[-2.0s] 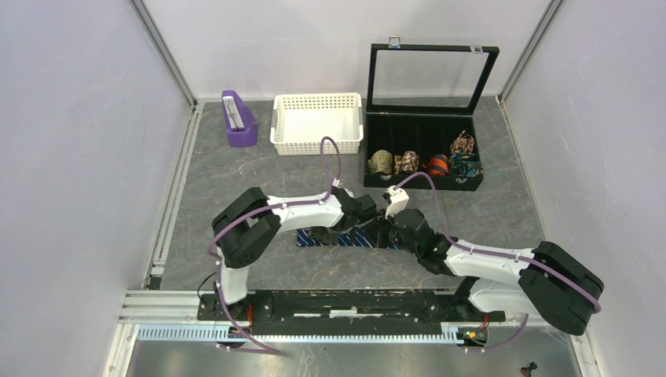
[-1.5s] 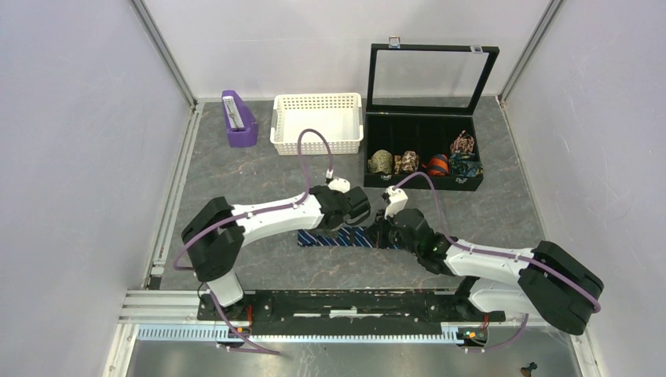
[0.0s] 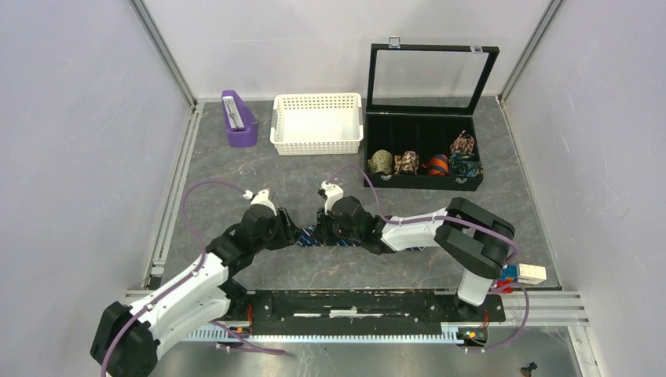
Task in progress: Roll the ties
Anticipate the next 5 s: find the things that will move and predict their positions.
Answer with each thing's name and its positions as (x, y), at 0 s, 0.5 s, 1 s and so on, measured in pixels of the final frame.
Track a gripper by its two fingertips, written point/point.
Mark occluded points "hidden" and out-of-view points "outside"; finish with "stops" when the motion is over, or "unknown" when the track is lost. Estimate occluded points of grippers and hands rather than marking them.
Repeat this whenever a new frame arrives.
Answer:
robot's left gripper: (288, 235)/(301, 232) (290, 238)/(302, 236) (294, 239)/(305, 236) (298, 236)/(307, 234) (301, 235)/(307, 234) (305, 235)/(305, 235) (301, 234)/(301, 234) (296, 231)/(296, 231) stops
robot's right gripper: (312, 235)/(312, 235) (313, 235)/(313, 235) (315, 237)/(315, 237) (315, 237)/(315, 237) (315, 236)/(315, 236) (315, 235)/(315, 235) (314, 235)/(314, 235) (304, 236)/(304, 236) (296, 238)/(296, 238) stops

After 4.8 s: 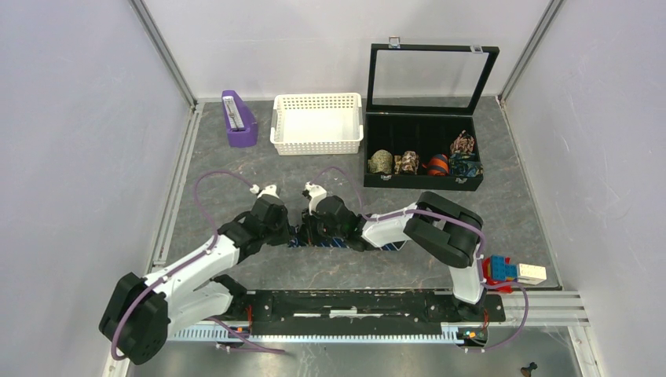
robot's left gripper: (293, 234)/(293, 234) (296, 234)/(296, 234) (299, 233)/(301, 233) (301, 232)/(309, 231) (303, 231)/(313, 229) (299, 233)/(312, 231) (295, 231)/(312, 227) (284, 230)/(304, 225) (270, 233)/(286, 228) (268, 238)/(282, 233) (274, 239)/(288, 234)
robot's right gripper: (296, 237)/(296, 237) (302, 235)/(302, 235) (319, 238)/(319, 238) (319, 237)/(320, 237) (320, 237)/(321, 236) (313, 236)/(316, 235) (307, 239)/(310, 238) (308, 239)/(313, 237) (301, 233)/(304, 232) (298, 233)/(299, 232) (303, 238)/(304, 237)

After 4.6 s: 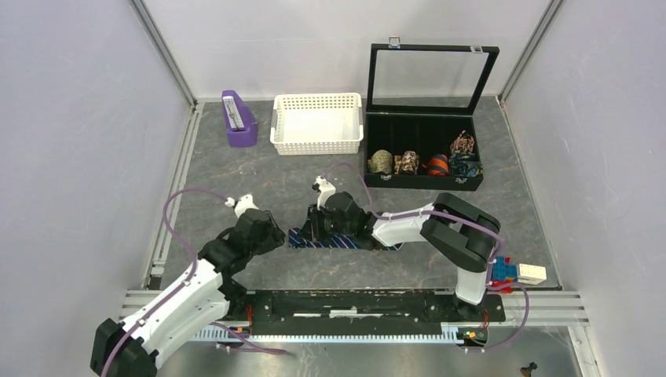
robot's left gripper: (269, 239)/(283, 234) (276, 240)/(290, 235) (288, 238)/(300, 234) (291, 238)/(301, 235) (295, 237)/(302, 235) (301, 235)/(303, 235) (300, 237)/(301, 236) (298, 238)/(300, 237) (294, 236)/(296, 236) stops

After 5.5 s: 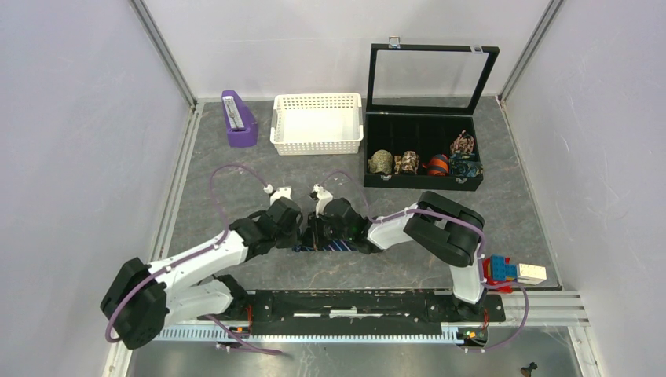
robot's left gripper: (297, 238)/(298, 238) (303, 237)/(304, 237) (304, 238)/(306, 238) (303, 237)/(315, 237) (307, 233)/(313, 233) (298, 228)/(303, 228) (280, 235)/(295, 234) (279, 235)/(294, 234) (288, 237)/(303, 236) (297, 235)/(309, 234) (301, 237)/(312, 236)
robot's right gripper: (299, 243)/(299, 243) (306, 242)/(306, 242) (315, 233)/(315, 233) (325, 235)/(325, 235) (325, 232)/(325, 232) (320, 230)/(321, 230) (304, 233)/(304, 233) (308, 236)/(309, 235) (314, 239)/(315, 238) stops

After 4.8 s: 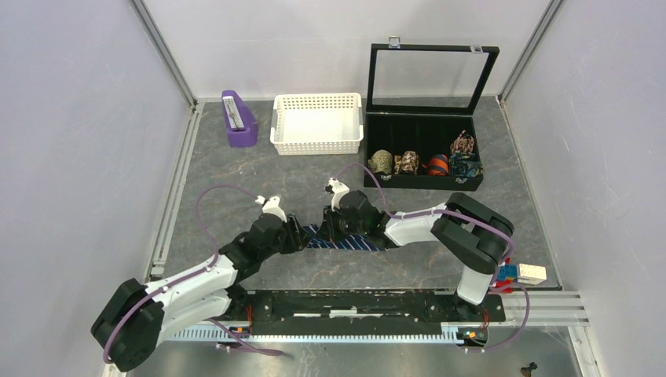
robot's right gripper: (317, 235)/(317, 235) (317, 235)/(317, 235) (316, 235)/(317, 235) (315, 234)/(316, 233) (313, 242)/(314, 242) (313, 243)/(314, 242) (312, 243)/(313, 242) (305, 246)/(306, 245) (303, 246)/(304, 246) (309, 244)/(310, 244) (332, 242)/(333, 241)

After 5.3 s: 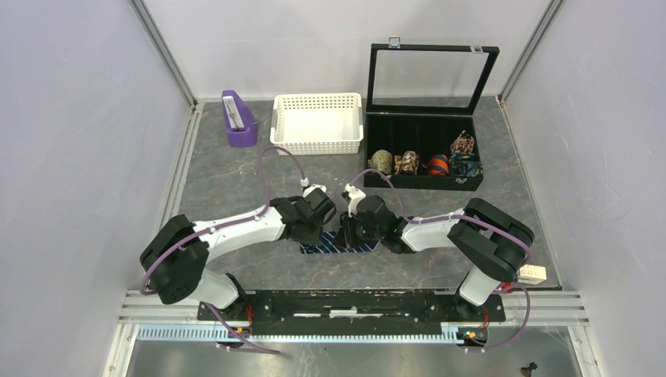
robot's left gripper: (306, 238)/(317, 240) (311, 237)/(321, 238) (316, 240)/(316, 240) (317, 239)/(321, 240) (319, 242)/(323, 243) (322, 243)/(325, 243) (305, 236)/(323, 237) (295, 240)/(313, 240) (294, 244)/(310, 244) (296, 246)/(313, 246) (304, 246)/(316, 246)
robot's right gripper: (333, 242)/(335, 241) (333, 242)/(335, 241) (332, 239)/(333, 239) (324, 237)/(325, 237) (321, 237)/(323, 237) (317, 237)/(318, 237) (315, 239)/(316, 239) (316, 240)/(317, 240) (317, 243)/(318, 243) stops

